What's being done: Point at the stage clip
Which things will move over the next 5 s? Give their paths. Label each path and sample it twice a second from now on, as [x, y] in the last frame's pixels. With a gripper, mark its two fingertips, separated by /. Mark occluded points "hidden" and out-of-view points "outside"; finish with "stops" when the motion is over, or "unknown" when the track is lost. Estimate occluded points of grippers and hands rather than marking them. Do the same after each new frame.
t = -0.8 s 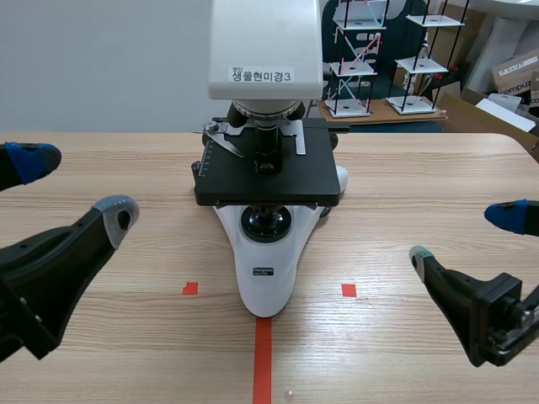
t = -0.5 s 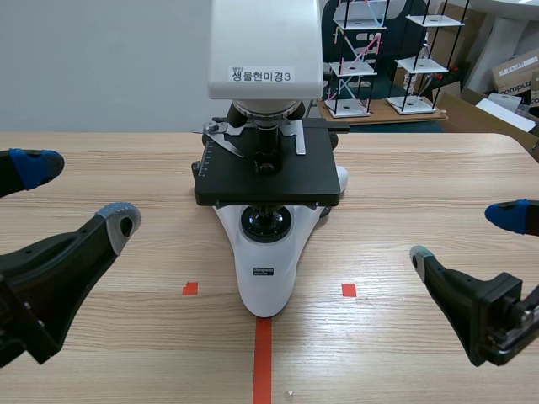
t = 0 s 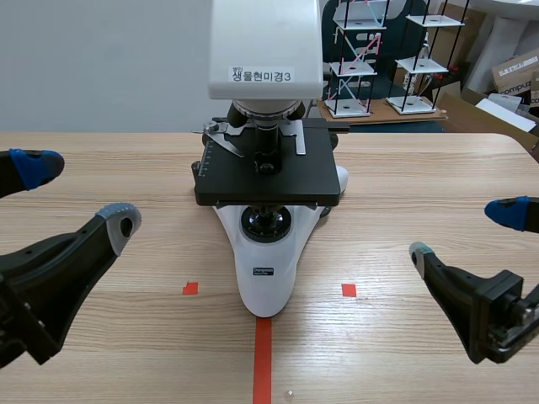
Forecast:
robot's left gripper: [62, 166]/[125, 204] [62, 166]/[125, 204] [62, 166]/[125, 204] [62, 166]/[125, 204] [85, 181]/[97, 189] [72, 238]/[72, 238] [126, 195]/[126, 195] [137, 147]/[137, 147] [119, 159]/[119, 159] [138, 146]/[138, 146] [146, 136]/[146, 136]

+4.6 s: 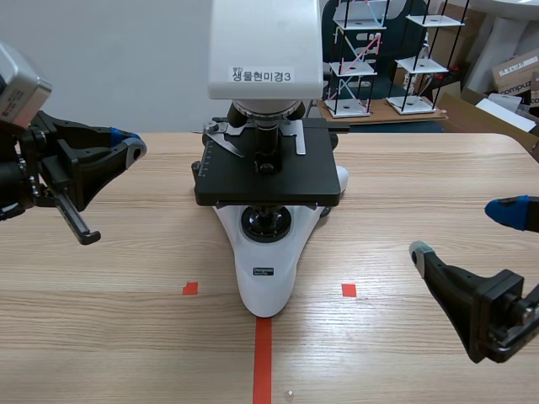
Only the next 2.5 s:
robot's left gripper: [140, 145]/[140, 145] [146, 134]/[146, 134] stops

